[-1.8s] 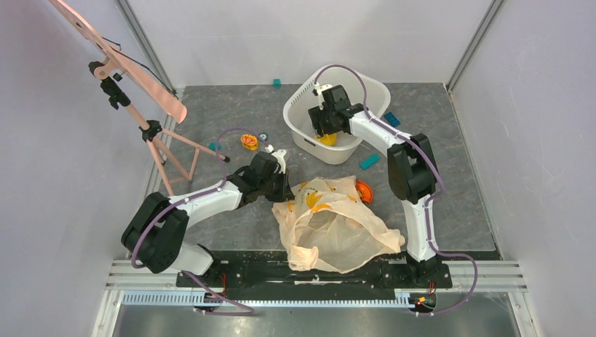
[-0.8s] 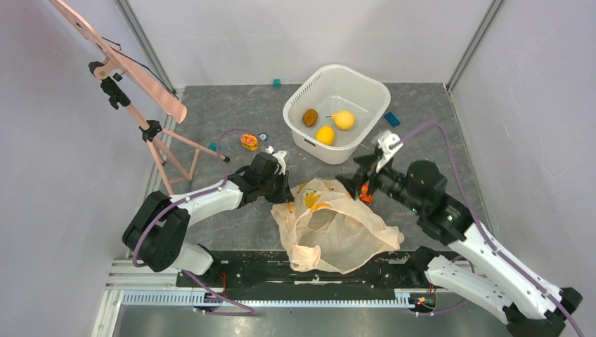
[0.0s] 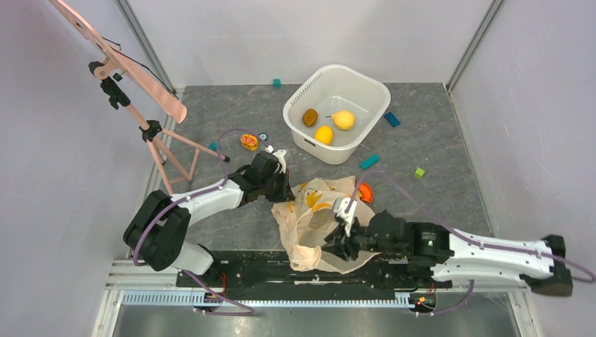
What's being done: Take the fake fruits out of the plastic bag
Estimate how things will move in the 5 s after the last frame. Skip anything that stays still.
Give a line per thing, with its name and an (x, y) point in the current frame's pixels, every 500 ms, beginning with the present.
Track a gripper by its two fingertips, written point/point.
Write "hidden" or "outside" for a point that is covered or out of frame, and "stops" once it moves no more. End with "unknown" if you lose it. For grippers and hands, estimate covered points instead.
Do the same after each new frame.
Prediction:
plastic bag with banana print: (332, 224) (331, 223) (330, 223) (333, 213) (335, 206) (337, 206) (340, 206) (345, 204) (349, 202) (351, 196) (351, 188)
robot's left gripper: (294, 198)/(294, 198) (294, 198)/(294, 198) (296, 198)/(296, 198) (299, 200)/(299, 200) (300, 201)/(300, 201) (299, 201)/(299, 201) (299, 199)/(299, 199) (306, 193)/(306, 193) (317, 185)/(317, 185) stops
robot's right gripper: (321, 247)/(324, 239) (324, 235)/(336, 225) (312, 221)/(333, 205) (304, 208)/(325, 192) (308, 206)/(325, 193) (315, 201)/(328, 191) (331, 219)/(342, 207) (326, 223)/(343, 209) (319, 200)/(341, 187) (326, 189)/(349, 177) (323, 183)/(345, 171)

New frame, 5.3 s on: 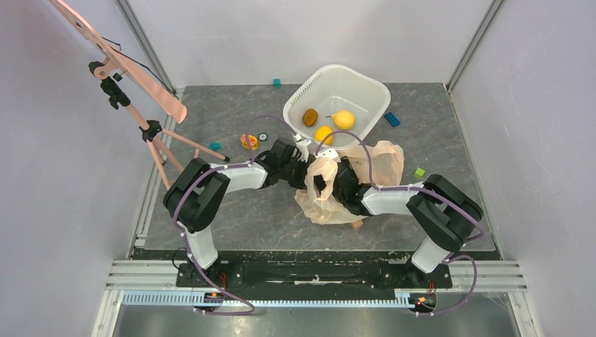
plastic bag with banana print: (349, 184) (354, 198) (349, 202) (345, 206) (335, 215) (298, 199) (299, 200) (301, 201) (308, 199) (306, 213) (305, 212)
green fake fruit: hidden hidden (354, 196) (366, 183) hidden (341, 94) (336, 104) (329, 122) stops
yellow fake pear: (344, 120) (344, 120) (344, 120) (344, 120) hidden (344, 120) (345, 118) (356, 109) stops
robot's left gripper: (317, 188)/(317, 188) (312, 194)/(312, 194) (310, 196)/(310, 196) (303, 200)/(303, 200) (293, 182)/(293, 182) (282, 162)/(282, 162) (288, 164)/(288, 164) (290, 163)/(290, 163) (297, 156)/(299, 157) (271, 174)/(294, 179) (260, 193)/(282, 197)
robot's right gripper: (325, 182)/(344, 172) (325, 190)/(342, 178) (341, 204)/(358, 191) (345, 175)/(366, 164) (328, 112)/(351, 105) (328, 88)/(348, 83) (325, 93)/(347, 88) (329, 107)/(352, 102) (370, 101)/(401, 95) (364, 169)/(390, 160) (358, 195)/(380, 188)

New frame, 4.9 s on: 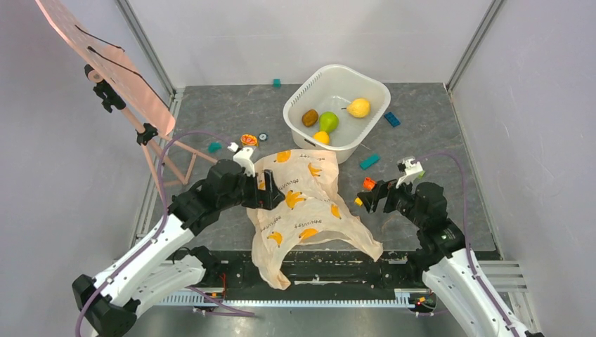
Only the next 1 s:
robot's left gripper: (261, 192)/(284, 196) (247, 204)/(270, 203) (243, 203)/(267, 201)
robot's right gripper: (358, 193)/(380, 186) (367, 193)/(391, 189) (370, 193)/(395, 192)

